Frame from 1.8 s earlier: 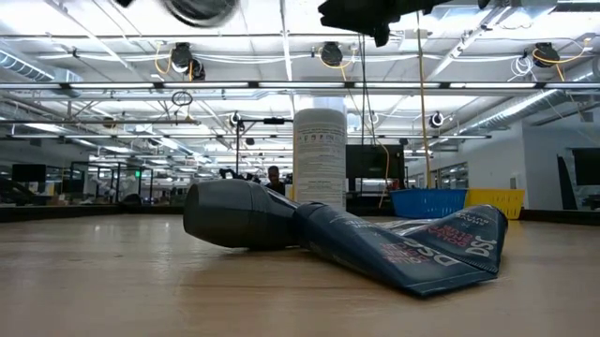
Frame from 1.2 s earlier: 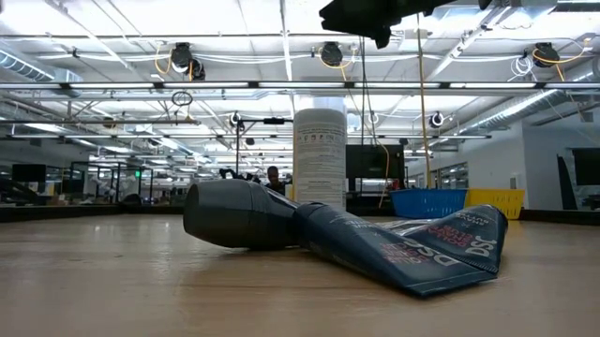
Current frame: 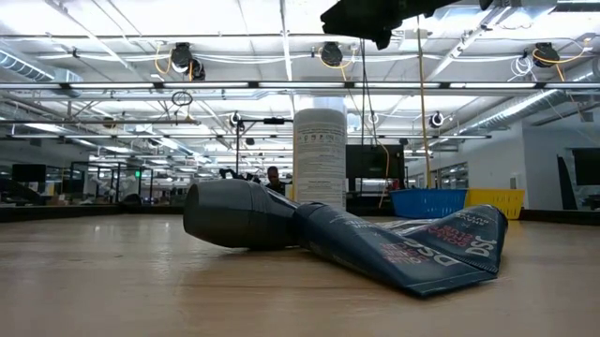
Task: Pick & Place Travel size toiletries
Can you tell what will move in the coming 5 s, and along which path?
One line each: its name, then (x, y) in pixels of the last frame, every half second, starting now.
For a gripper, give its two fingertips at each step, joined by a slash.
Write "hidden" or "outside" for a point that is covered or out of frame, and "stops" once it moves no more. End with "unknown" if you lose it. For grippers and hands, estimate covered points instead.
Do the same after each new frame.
robot's left gripper: outside outside outside (155, 97)/(148, 92) (232, 165)/(223, 167) (251, 197)/(235, 205) (257, 213)/(240, 221) (265, 206)/(254, 213) (281, 193)/(288, 186) (291, 202)/(302, 194) (291, 240)/(304, 235)
robot's right gripper: (322, 20)/(324, 28) (325, 27)/(326, 35) (361, 84)/(358, 93) (362, 67)/(357, 77) (364, 71)/(359, 80) (367, 76)/(362, 85) stops

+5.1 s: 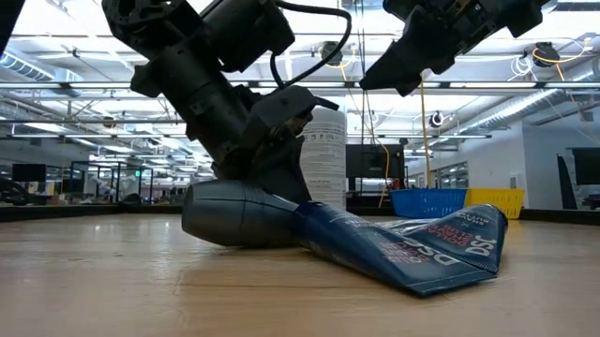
small white sachet: hidden hidden (279, 176) (287, 91) (295, 78) (303, 65) (303, 65) (304, 65) (306, 67) (326, 81) (374, 108)
robot's left gripper: (289, 243)/(302, 238) (296, 237)/(297, 237) (314, 172)/(315, 172) (313, 82)/(313, 82) (319, 62)/(320, 61) (322, 57)/(323, 56) (325, 52)/(325, 52) (325, 51)/(326, 50) (324, 53)/(326, 50) (306, 59)/(316, 46) (273, 60)/(281, 46)
robot's right gripper: (366, 76)/(362, 85) (366, 76)/(362, 85) (368, 79)/(364, 88) (354, 54)/(350, 64) (335, 42)/(333, 52) (327, 35)/(324, 51) (323, 36)/(319, 50) (322, 41)/(320, 45) (323, 41)/(321, 45) (341, 50)/(339, 54) (385, 83)/(386, 84)

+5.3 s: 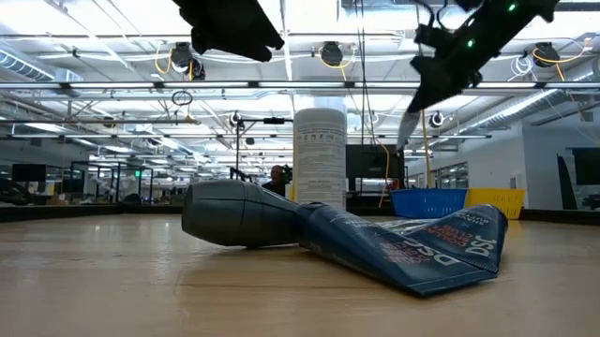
small white sachet: (409, 126) (424, 158) (425, 168) hidden hidden hidden hidden hidden hidden hidden hidden
robot's left gripper: (274, 58)/(282, 45) (276, 55)/(285, 41) (277, 54)/(285, 40) (277, 54)/(286, 39) (309, 130)/(327, 117) (323, 197)/(345, 185) (312, 203)/(334, 193) (310, 206)/(333, 196) (307, 233)/(330, 226) (307, 233)/(311, 233) (309, 157)/(312, 157)
robot's right gripper: (412, 110)/(415, 110) (427, 150)/(431, 149) (426, 154)/(431, 153) (421, 154)/(434, 153) (407, 146)/(418, 146) (403, 143)/(414, 143) (403, 143)/(414, 143) (403, 143)/(414, 143) (403, 143)/(414, 143) (403, 143)/(414, 143) (380, 132)/(389, 136)

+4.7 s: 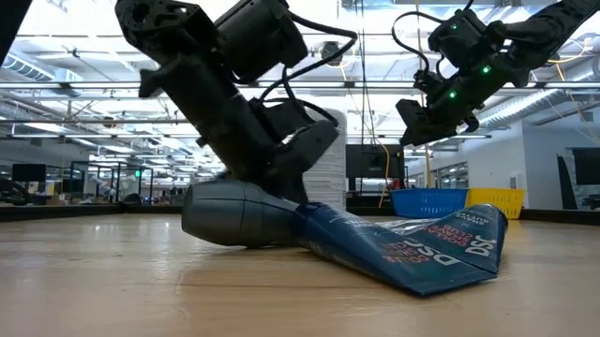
small white sachet: hidden (318, 106) (315, 59) (323, 50) (324, 49) (324, 49) (323, 52) (327, 51) (356, 78) (382, 108) (407, 138)
robot's left gripper: (306, 224)/(309, 223) (302, 110)/(305, 110) (297, 64)/(300, 65) (301, 57)/(304, 57) (303, 55)/(306, 56) (302, 56)/(306, 57) (300, 59)/(305, 61) (294, 57)/(311, 62) (281, 47)/(302, 56) (298, 50)/(318, 50) (320, 72)/(334, 59)
robot's right gripper: (403, 143)/(414, 143) (365, 105)/(369, 114) (357, 41)/(355, 59) (356, 33)/(354, 52) (346, 36)/(344, 55) (345, 44)/(345, 45) (345, 48)/(345, 48) (347, 44)/(347, 44) (370, 57)/(370, 57) (418, 103)/(418, 103) (429, 135)/(429, 135)

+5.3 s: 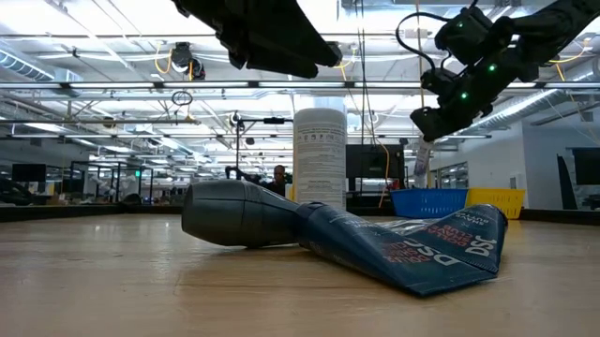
dark grey bottle: (253, 214) (253, 214) (253, 214) (253, 214) (253, 214) (253, 214) (256, 215) (276, 215) (283, 215) stops
robot's left gripper: (320, 72)/(334, 59) (319, 74)/(333, 62) (315, 82)/(327, 69) (304, 101)/(307, 75) (227, 156)/(228, 124) (223, 163)/(229, 128) (213, 204)/(222, 179) (233, 217)/(241, 192) (261, 188)/(262, 173) (263, 243)/(259, 248) (273, 244)/(268, 251)
robot's right gripper: (427, 139)/(427, 139) (425, 140)/(430, 138) (413, 138)/(421, 135) (387, 124)/(389, 126) (388, 118)/(389, 121) (388, 118)/(389, 121) (387, 117)/(388, 120) stops

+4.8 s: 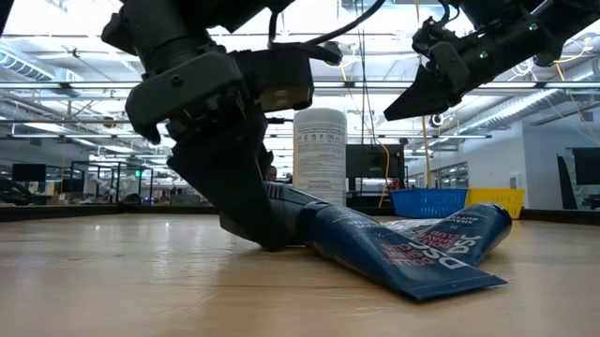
dark grey bottle: (287, 215) (286, 215) (262, 155) (75, 70) hidden hidden hidden hidden hidden hidden hidden
robot's left gripper: (279, 241)/(276, 246) (273, 244)/(267, 250) (245, 175)/(237, 175) (68, 100)/(26, 77) outside outside outside outside outside outside (235, 63)/(215, 49)
robot's right gripper: (385, 114)/(387, 117) (385, 114)/(387, 117) (385, 115)/(387, 119) (385, 115)/(387, 119) (380, 104)/(382, 109) (375, 94)/(378, 100) stops

